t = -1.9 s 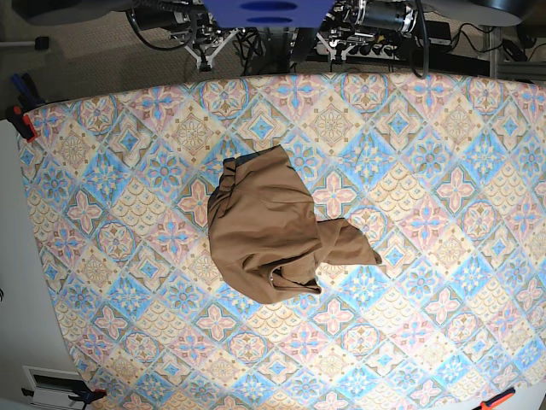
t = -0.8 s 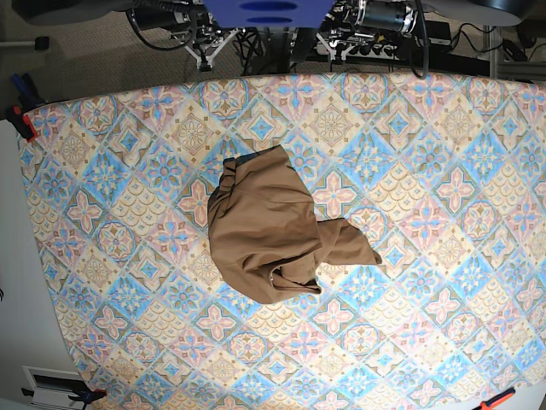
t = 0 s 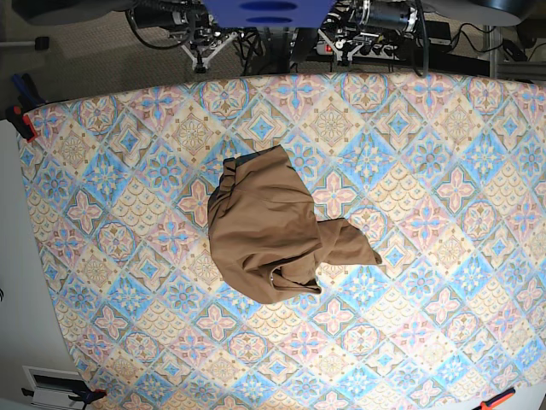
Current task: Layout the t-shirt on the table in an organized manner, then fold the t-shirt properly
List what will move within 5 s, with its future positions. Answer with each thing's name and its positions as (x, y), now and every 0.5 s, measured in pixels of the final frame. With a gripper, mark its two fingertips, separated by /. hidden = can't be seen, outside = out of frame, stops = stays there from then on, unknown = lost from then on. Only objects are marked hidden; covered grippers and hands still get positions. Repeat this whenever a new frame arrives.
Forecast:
brown t-shirt: (272, 230) (272, 230) (272, 230) (272, 230) (272, 230) (272, 230) (272, 230) (272, 230) (268, 234) (262, 241) (255, 264)
robot's left gripper: (340, 40)/(339, 40) (350, 37)/(350, 37) (352, 58)/(352, 58) (357, 64)/(357, 64) (374, 94)/(373, 94) (389, 193)/(388, 193) (366, 265)/(355, 262) (340, 254)/(323, 245) (296, 247)/(294, 245) (261, 289)/(259, 287) (231, 404)/(228, 402)
robot's right gripper: (210, 39)/(210, 39) (192, 34)/(192, 34) (176, 35)/(176, 35) (128, 63)/(128, 63) (107, 93)/(107, 93) (137, 132)/(137, 132) (155, 156)/(139, 154) (155, 178)/(137, 175) (154, 179)/(136, 177) (154, 180)/(135, 177) (160, 170)/(142, 167)

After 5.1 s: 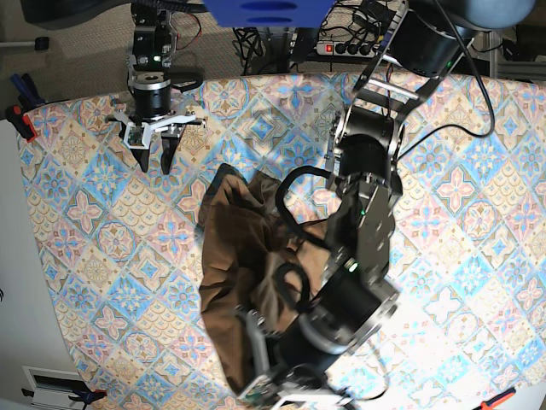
brown t-shirt: (254, 269) (322, 246) (358, 215) (378, 198) (378, 198) (378, 198) (353, 207) (292, 231) (270, 277) (263, 279) (254, 249)
robot's left gripper: outside/(242, 408) (439, 297)/(436, 297) (496, 182)/(494, 181) (510, 169)/(508, 169) (504, 160)/(502, 159) (502, 161)/(500, 161) (495, 159)/(493, 159) (435, 186)/(434, 185) (397, 306)/(395, 305) (418, 368)/(415, 367) (404, 216)/(402, 214)
robot's right gripper: (163, 164)/(145, 161) (212, 181)/(194, 181) (218, 174)/(200, 175) (272, 148)/(255, 152) (269, 201)/(252, 206) (267, 195)/(251, 200) (256, 196)/(256, 197) (160, 235)/(159, 235) (120, 284)/(119, 284) (110, 318)/(109, 318) (130, 233)/(129, 232)

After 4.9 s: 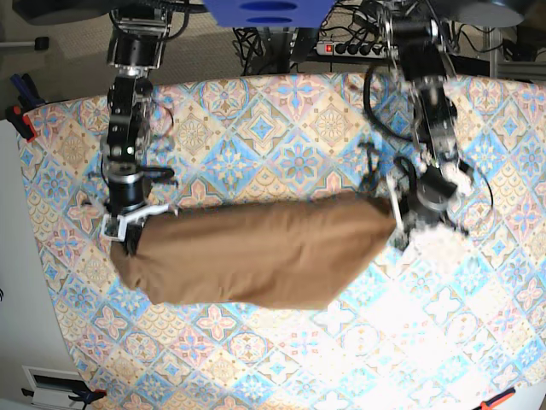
brown t-shirt: (254, 252) (254, 237) (270, 244) (270, 244) (270, 244) (270, 244) (271, 244) (276, 245) (279, 245) (269, 248) (260, 250)
robot's left gripper: (409, 236)/(407, 235) (404, 219)/(402, 218) (396, 206)/(394, 205) (394, 201)/(393, 200) (394, 201)/(393, 200) (395, 201)/(394, 200) (395, 201)/(393, 200) (395, 201)/(393, 199) (392, 190)/(390, 189) (393, 191)/(391, 190) (425, 265)/(423, 264)
robot's right gripper: (129, 244)/(128, 243) (141, 217)/(140, 217) (172, 258)/(162, 258) (156, 244)/(134, 243) (131, 223)/(112, 220) (137, 245)/(118, 241) (138, 241)/(120, 238) (155, 245)/(136, 244) (161, 275)/(148, 276) (144, 283)/(143, 283) (67, 283)/(65, 282)

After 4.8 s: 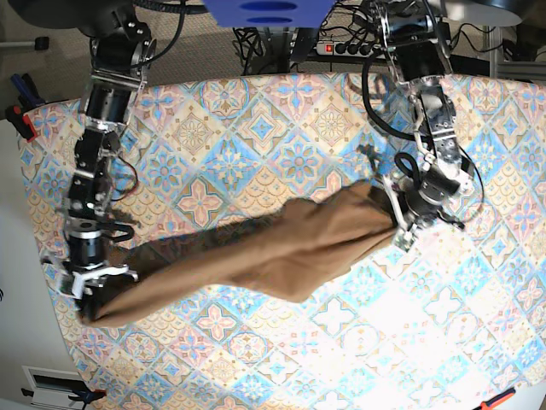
brown t-shirt: (262, 250) (257, 251) (252, 251) (245, 264) (231, 326) (221, 371) (244, 336) (262, 284) (260, 257) (260, 238) (255, 218)
robot's left gripper: (404, 230)/(403, 229) (436, 288)/(434, 287) (438, 265)/(436, 264) (406, 297)/(404, 295) (412, 391)/(410, 390) outside (405, 326)/(403, 325) (411, 253)/(409, 252) (414, 192)/(413, 190) (418, 161)/(416, 159) (421, 146)/(419, 144)
robot's right gripper: (90, 301)/(89, 301) (49, 275)/(47, 274) (44, 253)/(43, 252) (88, 309)/(86, 308) (92, 360)/(90, 359) (76, 396)/(74, 395) (104, 326)/(103, 325) (112, 245)/(110, 244) (113, 204)/(111, 204) (104, 169)/(102, 168) (94, 141)/(93, 141)

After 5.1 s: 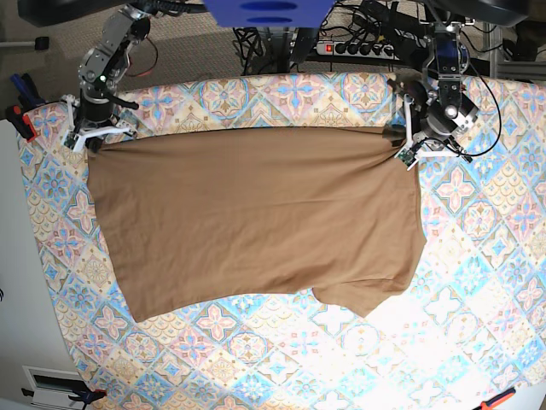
brown t-shirt: (254, 214) (255, 211) (255, 207) (255, 205) (255, 204) (255, 204) (259, 211) (266, 221) (273, 232) (270, 229) (271, 237)
robot's left gripper: (423, 144)/(421, 143) (425, 134)/(423, 132) (419, 131)/(417, 129) (417, 127)/(415, 125) (416, 125)/(414, 123) (411, 132)/(410, 131) (419, 140)/(418, 138) (429, 154)/(428, 153) (433, 166)/(431, 165) (432, 173)/(430, 171) (435, 184)/(433, 183)
robot's right gripper: (95, 137)/(93, 136) (98, 132)/(97, 131) (101, 126)/(100, 125) (101, 122)/(100, 121) (101, 122)/(100, 122) (101, 128)/(100, 127) (97, 143)/(96, 142) (94, 170)/(93, 169) (92, 210)/(91, 210) (108, 190)/(107, 189) (108, 204)/(107, 203)

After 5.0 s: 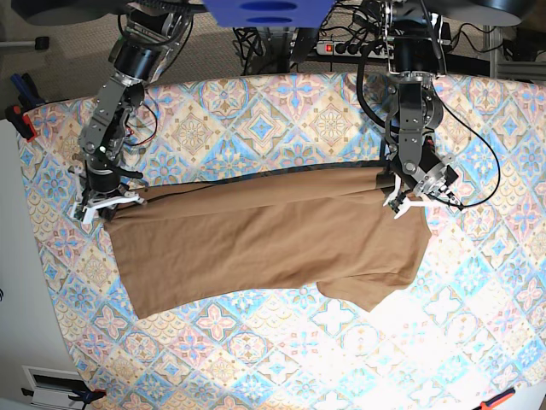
brown t-shirt: (271, 237) (273, 235) (275, 233) (277, 231) (278, 229) (278, 229) (277, 232) (274, 235) (275, 236) stops
robot's left gripper: (435, 184)/(433, 183) (429, 173)/(428, 171) (425, 172)/(412, 160) (435, 191)/(409, 178) (391, 156)/(363, 147) (389, 157)/(364, 150) (409, 177)/(383, 171) (387, 183)/(386, 183) (397, 174)/(395, 173) (400, 198)/(399, 197) (391, 215)/(374, 205)
robot's right gripper: (108, 204)/(107, 203) (108, 198)/(107, 197) (117, 227)/(106, 222) (117, 215)/(105, 210) (118, 215)/(106, 210) (118, 213)/(106, 209) (119, 207)/(107, 203) (119, 207)/(107, 203) (119, 208)/(108, 204) (119, 207)/(108, 203) (121, 195)/(109, 191)

